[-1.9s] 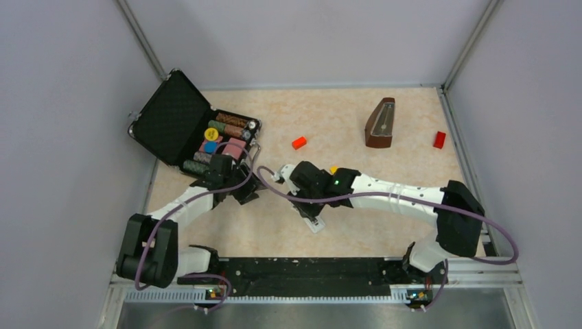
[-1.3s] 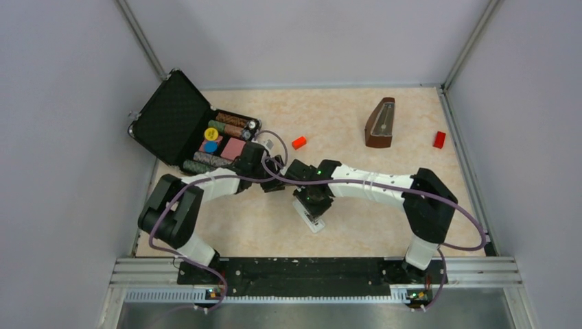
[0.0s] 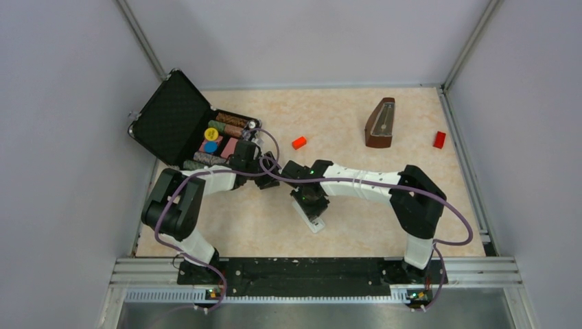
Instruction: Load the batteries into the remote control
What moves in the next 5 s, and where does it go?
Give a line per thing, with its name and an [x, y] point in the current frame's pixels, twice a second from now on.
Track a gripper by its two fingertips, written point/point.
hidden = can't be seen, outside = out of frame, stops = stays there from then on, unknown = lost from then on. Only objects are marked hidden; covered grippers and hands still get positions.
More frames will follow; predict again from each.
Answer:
robot's left gripper: [279, 183]/[288, 178] [280, 183]/[288, 177] [280, 182]/[288, 177] [280, 182]/[288, 177] [280, 182]/[288, 177] [280, 183]/[288, 177] [280, 191]/[288, 184] [286, 204]/[296, 196] stops
robot's right gripper: [312, 218]/[316, 216] [312, 219]/[316, 216] [315, 220]/[318, 217] [313, 219]/[316, 217] [309, 220]/[318, 214] [311, 213]/[321, 209] [320, 214]/[330, 217] [312, 209]/[318, 215] [316, 213]/[323, 219] [315, 216]/[320, 221] [314, 219]/[317, 221]

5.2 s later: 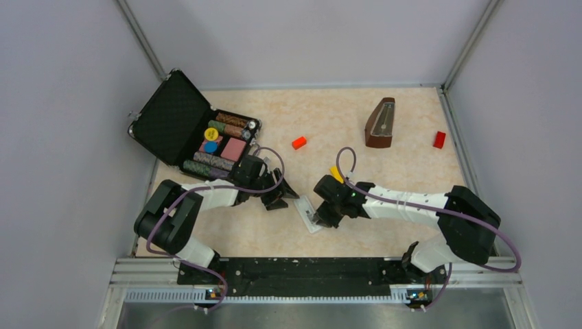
robot's left gripper: [288, 205]/[298, 197] [288, 204]/[298, 196] [287, 203]/[298, 196] [287, 203]/[297, 195] [287, 203]/[297, 195] [286, 202]/[296, 194] [286, 202]/[296, 194] [286, 203]/[296, 195] [291, 202]/[297, 198] [304, 204]/[307, 202] [307, 209]/[310, 207]

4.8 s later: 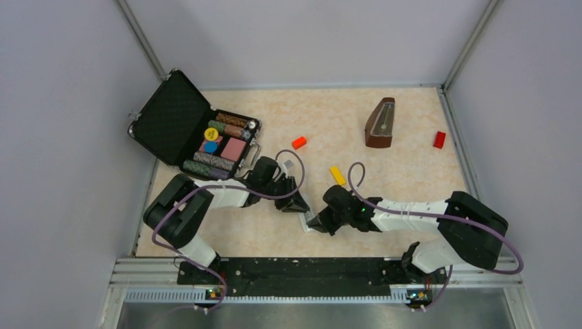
robot's right gripper: [309, 223]/[310, 224] [307, 220]/[309, 224] [306, 217]/[310, 223] [308, 214]/[313, 222] [313, 215]/[317, 220] [307, 202]/[311, 200] [314, 215]/[316, 213] [308, 219]/[311, 217] [312, 224]/[314, 221] stops

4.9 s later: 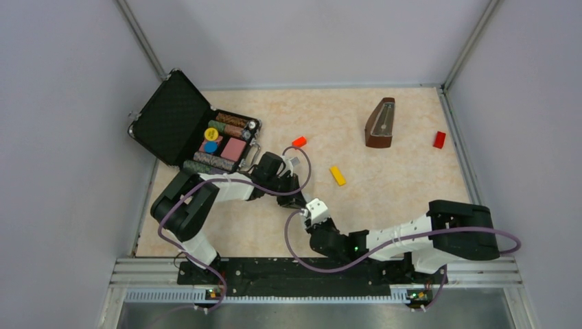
robot's left gripper: [308, 209]/[308, 208] [308, 208]/[308, 208] [308, 208]/[308, 208] [308, 208]/[308, 208] [308, 208]/[308, 208] [308, 205]/[308, 205] [296, 186]/[301, 185] [232, 183]/[253, 171] [223, 195]/[242, 181] [238, 194]/[258, 185] [251, 196]/[269, 191]
robot's right gripper: [311, 222]/[314, 220] [312, 221]/[313, 221] [310, 221]/[311, 220] [310, 221]/[310, 221] [307, 220]/[307, 220] [304, 217]/[305, 216] [318, 193]/[335, 192] [298, 206]/[321, 205] [302, 208]/[323, 211] [302, 207]/[319, 206] [303, 202]/[314, 200]

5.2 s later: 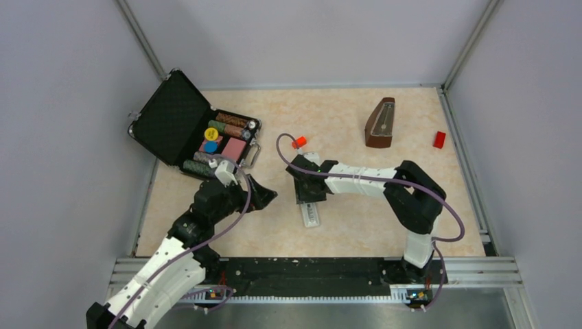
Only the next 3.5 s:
white remote control: [309, 209] [294, 172] [284, 147] [279, 154] [269, 176] [259, 199] stops
robot's left gripper: [259, 196]/[276, 193] [275, 175]/[286, 179] [281, 144]/[285, 154] [289, 145]/[290, 148] [273, 154]/[282, 152] [253, 203]/[266, 201] [253, 202]/[270, 200] [234, 188]/[258, 183]
robot's right gripper: [302, 201]/[313, 199] [286, 157]/[295, 156] [277, 132]/[279, 132] [277, 131]/[279, 132] [302, 133]/[317, 141] [344, 178]/[368, 189] [359, 181]/[384, 193] [399, 178]/[425, 191]

